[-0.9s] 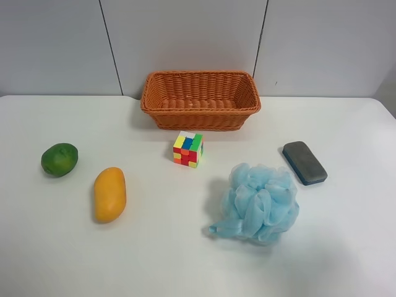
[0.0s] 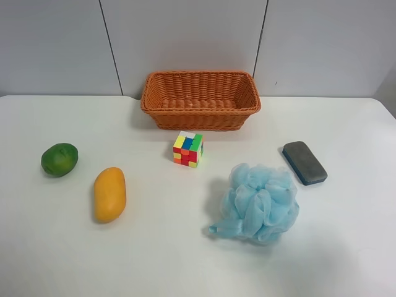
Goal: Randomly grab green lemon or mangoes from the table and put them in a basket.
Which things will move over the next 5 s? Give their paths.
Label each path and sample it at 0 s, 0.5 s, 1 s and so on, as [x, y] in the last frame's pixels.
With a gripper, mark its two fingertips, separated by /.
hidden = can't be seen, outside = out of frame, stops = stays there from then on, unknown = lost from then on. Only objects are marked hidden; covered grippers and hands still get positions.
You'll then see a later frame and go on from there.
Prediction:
yellow mango: [110, 194] [110, 194] [110, 194] [110, 194] [110, 194] [110, 194] [110, 195] [114, 173] [122, 122] [130, 72] [166, 70]
black gripper: outside outside [0, 80]/[35, 74] [30, 121]/[70, 116] [59, 162]/[104, 159] [84, 195]/[132, 193] [89, 199]/[131, 198] [96, 180]/[134, 180] [106, 132]/[140, 131] [116, 84]/[147, 83] [160, 79]/[181, 81]

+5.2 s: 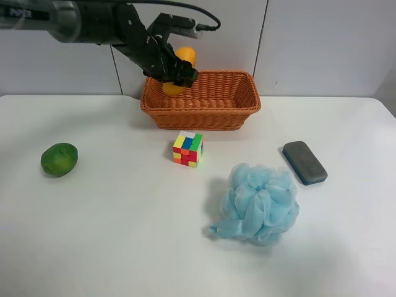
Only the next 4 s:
yellow mango: [179, 71] [185, 82] [187, 99] stops
black gripper: [175, 79]/[192, 83] [176, 83]/[197, 89] [164, 82]/[197, 94] [73, 11]/[128, 27] outside outside outside outside outside

